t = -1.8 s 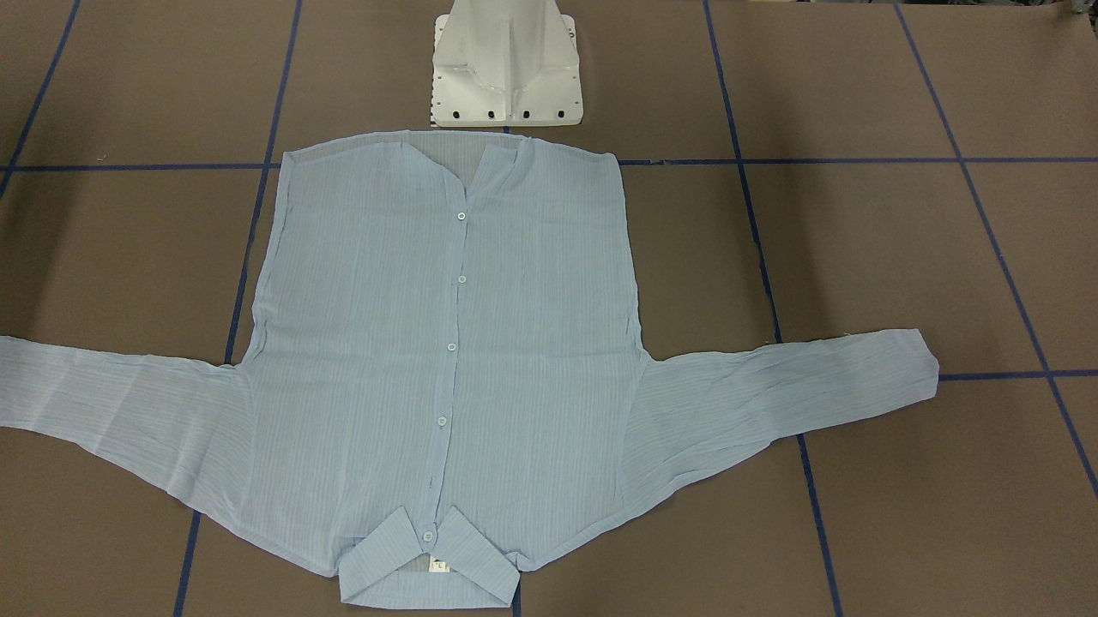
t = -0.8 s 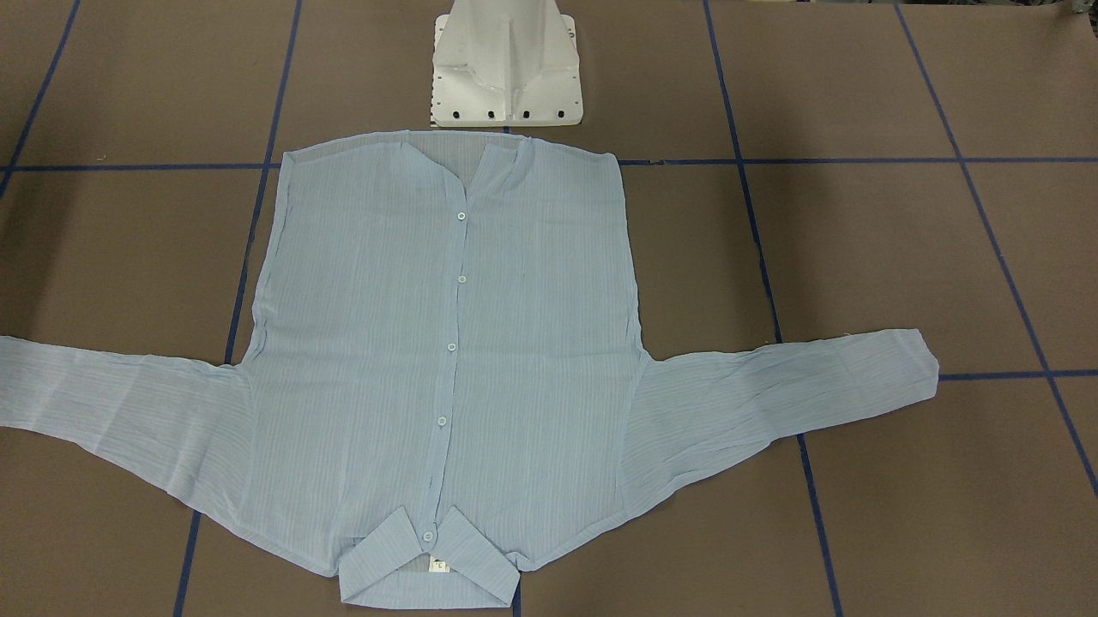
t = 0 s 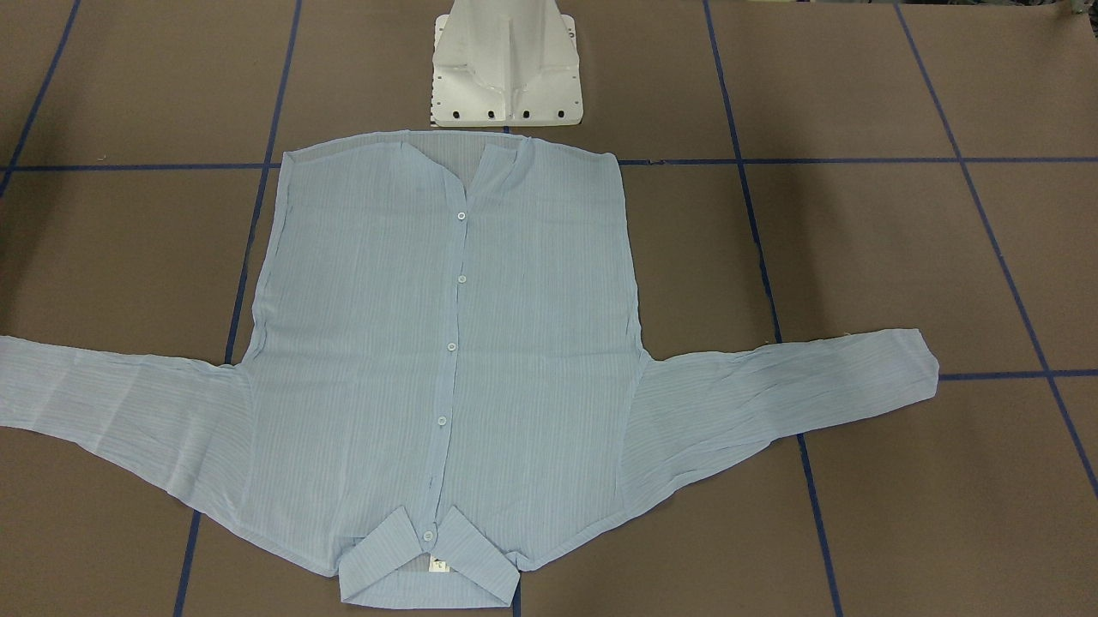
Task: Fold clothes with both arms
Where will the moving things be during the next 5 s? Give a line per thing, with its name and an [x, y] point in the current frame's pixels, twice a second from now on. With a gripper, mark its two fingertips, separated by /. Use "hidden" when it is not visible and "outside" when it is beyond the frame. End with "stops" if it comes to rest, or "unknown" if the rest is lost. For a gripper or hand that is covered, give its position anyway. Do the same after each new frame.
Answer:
light blue button-up shirt: [450, 372] [450, 372] [450, 372] [450, 372] [450, 372] [450, 372] [461, 370] [476, 368] [487, 367] stops
robot's right gripper: outside outside outside outside outside outside [98, 372]/[96, 373] [354, 337]/[352, 338] [505, 340]/[503, 341] [599, 364]/[578, 372] [636, 339]/[580, 360]

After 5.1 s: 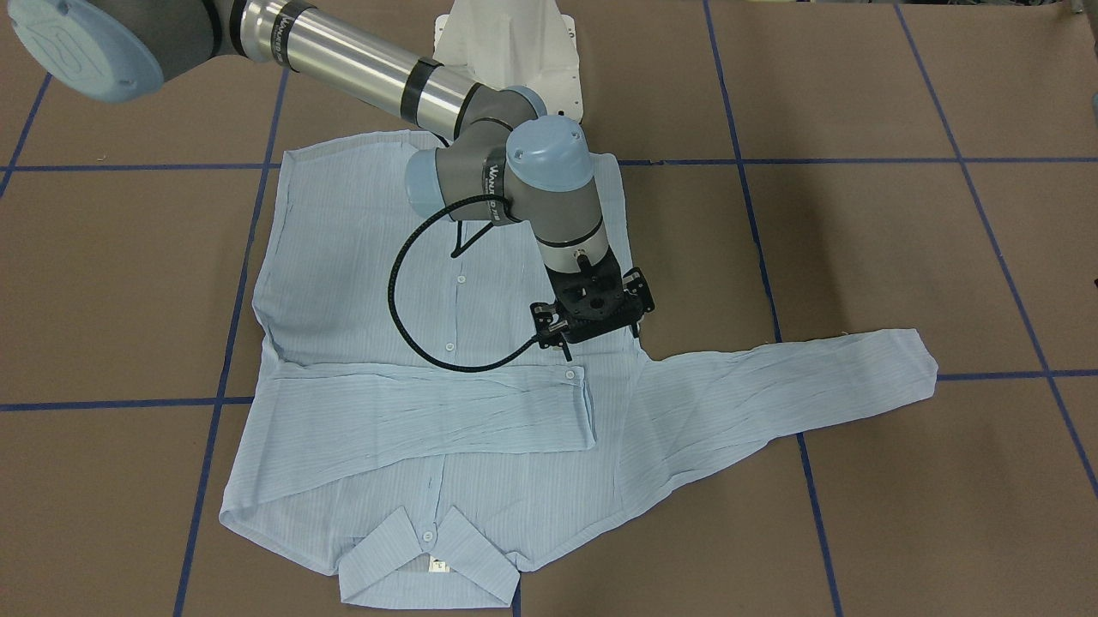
light blue button-up shirt: [487, 367] [487, 367] [487, 367] [487, 367] [487, 367] [487, 367] [487, 367] [479, 367] [466, 366] [452, 364] [445, 363]
robot's left gripper: outside [1035, 336]/[974, 328] [962, 358]/[907, 350] [948, 372]/[902, 365] [943, 372]/[908, 368] [928, 371]/[919, 370] [908, 362]/[908, 362] [848, 348]/[847, 348] [697, 311]/[696, 311] [557, 332]/[556, 332] [493, 321]/[492, 321]
robot's right gripper: [629, 334]/[569, 355] [540, 327]/[471, 343] [423, 340]/[349, 357] [405, 341]/[331, 359] [401, 342]/[327, 359] [400, 342]/[325, 360] [371, 344]/[296, 360] [283, 340]/[207, 356] [163, 337]/[85, 354] [86, 334]/[7, 351] [77, 337]/outside

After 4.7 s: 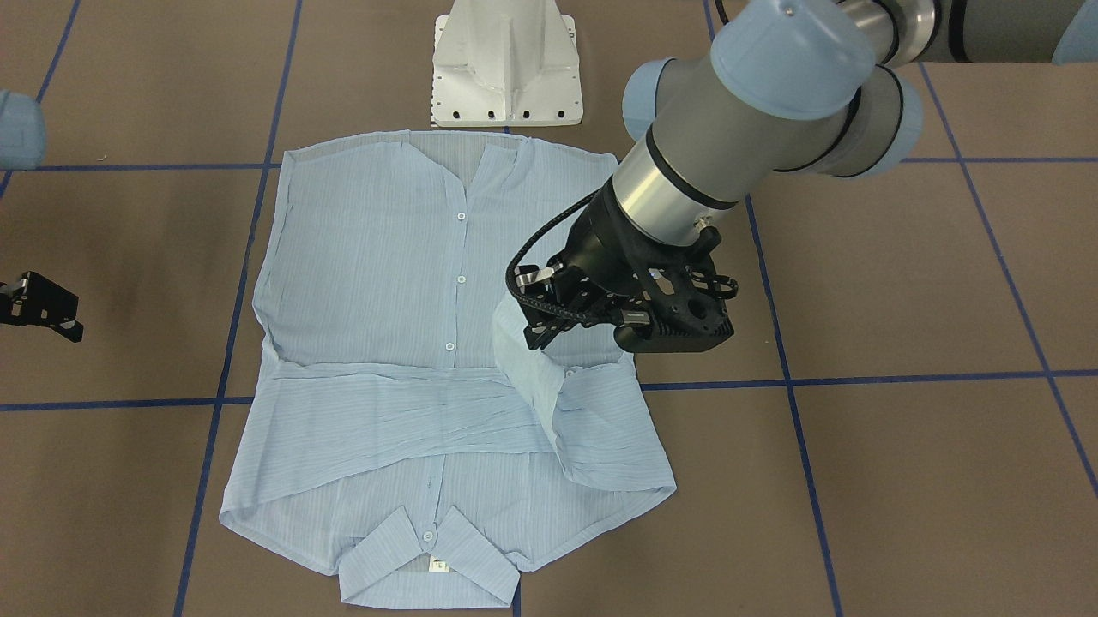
robot's left gripper: [535, 340]/[534, 340] [463, 302]/[462, 302] [423, 328]/[422, 328] [393, 343]/[391, 343] [391, 324]/[356, 321] [466, 303]/[400, 294] [630, 237]/[563, 219] [703, 228]/[633, 209] [736, 238]/[660, 222] [751, 235]/[675, 221] [753, 220]/[676, 203]
robot's right gripper: [80, 335]/outside [75, 340]/outside [74, 343]/outside [76, 346]/outside [86, 347]/[7, 363] [143, 316]/[68, 329] [212, 256]/[142, 268] [226, 241]/[156, 253] stops

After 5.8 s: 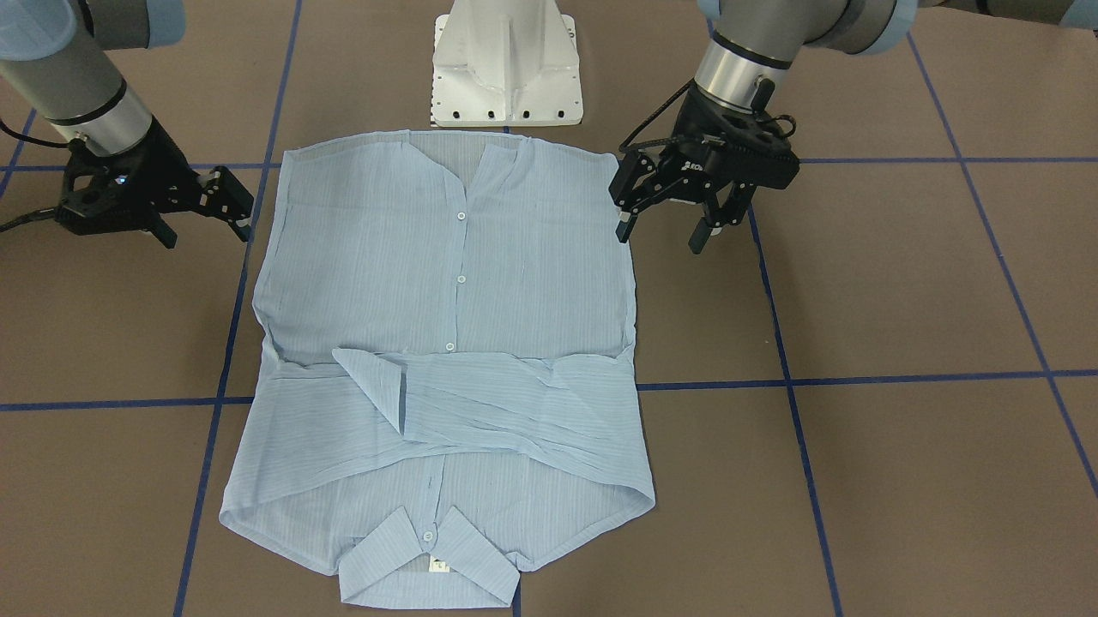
robot's left gripper: [695, 250]/[626, 238] [660, 244]/[597, 234] [644, 232]/[585, 224] [622, 210]/[564, 196] [620, 208]/[562, 193] [619, 206]/[561, 192] [618, 206]/[561, 191] [622, 211]/[565, 198] [625, 191]/[573, 184] [621, 168]/[572, 168] [623, 168]/[577, 170]
robot's right gripper: [243, 238]/[174, 245] [259, 227]/[196, 231] [299, 199]/[243, 200] [311, 178]/[258, 178] [310, 171]/[259, 170] [301, 170]/[278, 170] [297, 167]/[290, 167] [303, 159]/[303, 159] [317, 148]/[316, 148] stops

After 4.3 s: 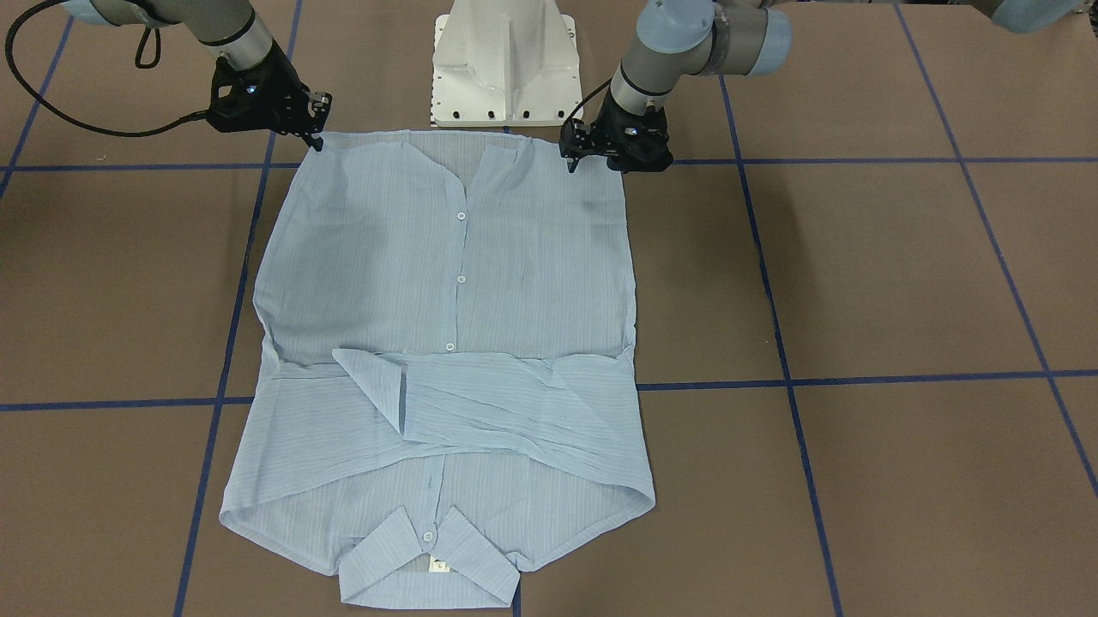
robot's left gripper: [620, 174]/[571, 172] [621, 166]/[575, 168] [625, 169]/[583, 172] [621, 171]/[590, 173] [619, 170]/[592, 173] [604, 167]/[603, 167] [613, 151]/[612, 151] [619, 154]/[619, 154] stops
robot's right gripper: [320, 149]/[320, 149] [318, 151]/[318, 151] [316, 153]/[315, 153] [312, 154]/[312, 154] [312, 155]/[311, 155] [312, 156]/[311, 156] [298, 154]/[298, 154] [286, 157]/[285, 157] [276, 162]/[276, 162] [265, 164]/[265, 164] [245, 174]/[245, 174]

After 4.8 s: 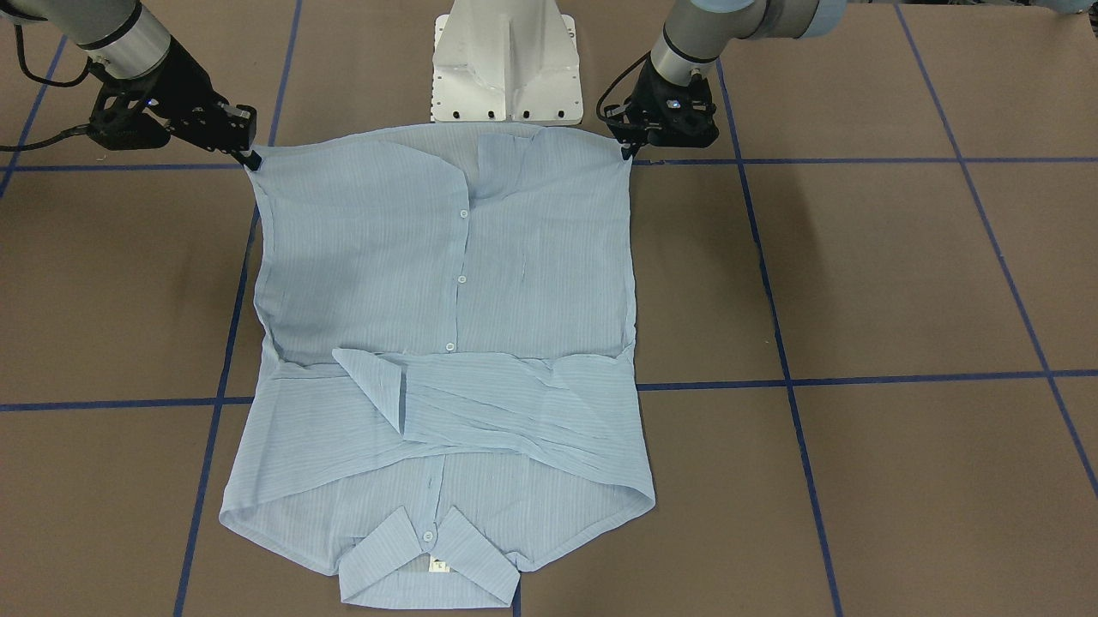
light blue button-up shirt: [441, 358] [441, 366] [441, 381] [441, 408] [441, 435] [441, 442] stops
robot's left gripper: [625, 158]/[625, 158] [624, 159]/[624, 159] [625, 188]/[624, 188] [646, 278]/[646, 278] [657, 374]/[657, 374] [654, 442]/[653, 442] [657, 467]/[657, 467] [664, 471]/[656, 473] [691, 456]/[636, 468] [699, 445]/[642, 456] [698, 444]/[640, 455]
robot's right gripper: [251, 171]/[251, 171] [242, 182]/[241, 182] [258, 235]/[257, 235] [239, 336]/[238, 336] [219, 411]/[219, 411] [222, 456]/[222, 456] [212, 477]/[211, 477] [221, 488]/[207, 484] [243, 463]/[186, 450] [263, 365]/[207, 360] [286, 335]/[233, 333]

